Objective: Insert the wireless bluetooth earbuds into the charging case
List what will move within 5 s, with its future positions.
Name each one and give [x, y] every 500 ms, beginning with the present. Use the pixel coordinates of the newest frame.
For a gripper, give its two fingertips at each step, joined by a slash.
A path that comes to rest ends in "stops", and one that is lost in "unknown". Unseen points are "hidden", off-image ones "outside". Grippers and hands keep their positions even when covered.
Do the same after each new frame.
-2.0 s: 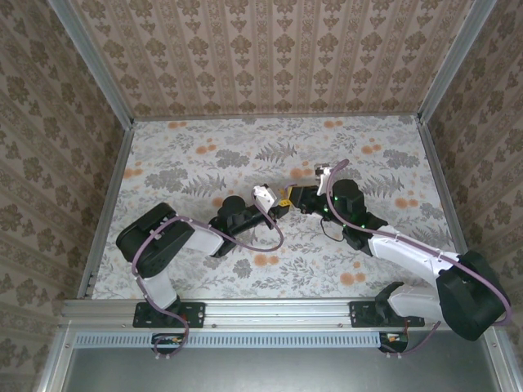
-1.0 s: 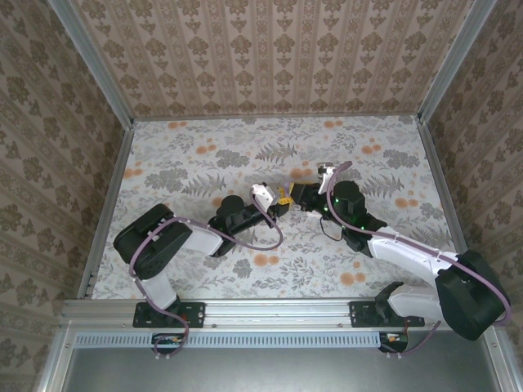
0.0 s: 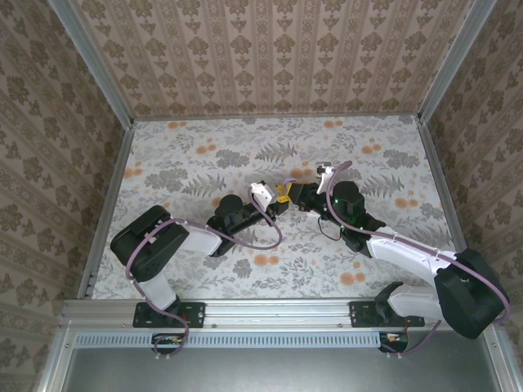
purple round charging case: [288, 186] [288, 186] [280, 189] [272, 192] [263, 194] [255, 192] [246, 189] [244, 189] stops
first purple earbud: [288, 187] [288, 187] [280, 190] [272, 192] [263, 194] [255, 192] [246, 190] [244, 190] stops
robot's left gripper: [289, 191]/[291, 195] [288, 193]/[291, 196] [288, 193]/[291, 196] [280, 191]/[283, 194] [261, 199]/[264, 202] [251, 195]/[254, 198] [245, 195]/[248, 198] [243, 196]/[247, 198] stops
robot's right gripper: [287, 185]/[291, 184] [289, 187]/[293, 187] [287, 188]/[293, 188] [287, 190]/[295, 190] [293, 209]/[302, 212] [289, 216]/[297, 219] [285, 215]/[294, 217] [280, 211]/[289, 213] stops

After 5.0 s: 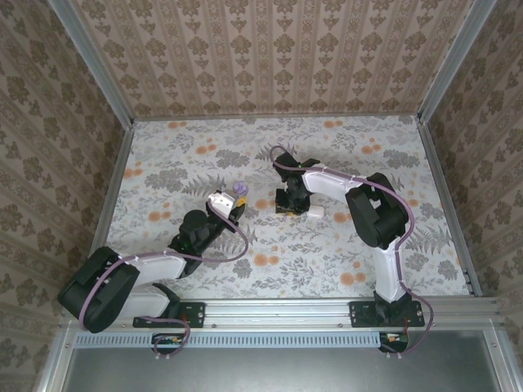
purple round charging case: [240, 189] [241, 189] [253, 192] [265, 195] [271, 200] [272, 198] stops
first purple earbud: [240, 189] [241, 189] [253, 192] [264, 195] [270, 199] [271, 198] hidden hidden hidden hidden hidden
second purple earbud: [285, 215] [286, 216] hidden hidden [274, 195] [273, 195] [271, 195] stops
robot's left gripper: [240, 195]/[243, 197] [240, 195]/[243, 197] [250, 201]/[253, 204] [264, 200]/[266, 204] [272, 205]/[274, 209] [273, 201]/[275, 205] stops
robot's right gripper: [281, 213]/[288, 214] [283, 213]/[287, 214] [283, 205]/[287, 206] [283, 196]/[286, 196] [274, 191]/[277, 189] [274, 193]/[278, 192] [272, 195]/[275, 193] [273, 192]/[276, 191] [272, 191]/[276, 190] [271, 193]/[275, 191] [269, 195]/[275, 191]

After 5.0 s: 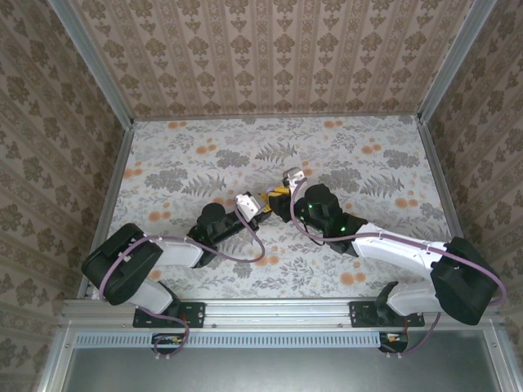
purple round charging case: [270, 195] [271, 195] [272, 195] [274, 196] [277, 200] [281, 203] stops
first purple earbud: hidden hidden hidden [272, 197] [275, 200] [278, 204] [279, 205] [279, 205] hidden hidden hidden
second purple earbud: [269, 194] [271, 195] [273, 196] [276, 198] [280, 201] [284, 204] [286, 205] [285, 205] hidden hidden hidden
robot's left gripper: [271, 199]/[274, 202] [272, 199]/[274, 202] [273, 198]/[275, 202] [275, 201]/[278, 205] [279, 205]/[281, 209] [280, 208]/[281, 212] [280, 208]/[282, 212] [280, 207]/[281, 212] stops
robot's right gripper: [269, 195]/[275, 191] [268, 196]/[277, 190] [273, 192]/[284, 185] [282, 186]/[299, 177] [293, 188]/[316, 172] [292, 211]/[304, 183] [284, 217]/[288, 189] [281, 221]/[280, 199] [286, 219]/[286, 200] [285, 213]/[285, 199] [284, 210]/[284, 203]

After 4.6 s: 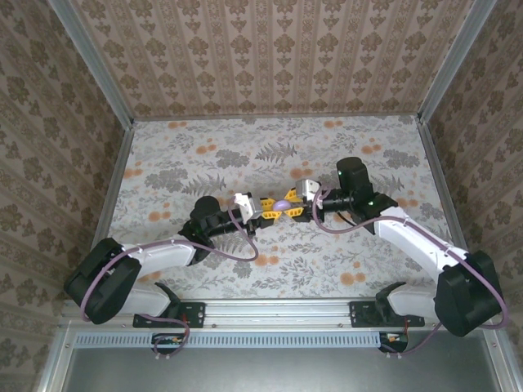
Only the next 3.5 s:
purple round charging case: [281, 206] [280, 207] [279, 207] [275, 213] [271, 220] stops
robot's left gripper: [279, 207]/[280, 211] [272, 196]/[280, 214] [225, 178]/[251, 195] [169, 187]/[200, 188] [146, 195]/[176, 190] [141, 199]/[171, 193] [151, 193]/[179, 189] [152, 187]/[181, 184]
robot's right gripper: [284, 212]/[284, 201] [285, 210]/[285, 203] [285, 208]/[287, 203] [266, 218]/[268, 215] [266, 224]/[273, 219] [292, 190]/[315, 178] [345, 189]/[373, 184] [346, 180]/[374, 178]

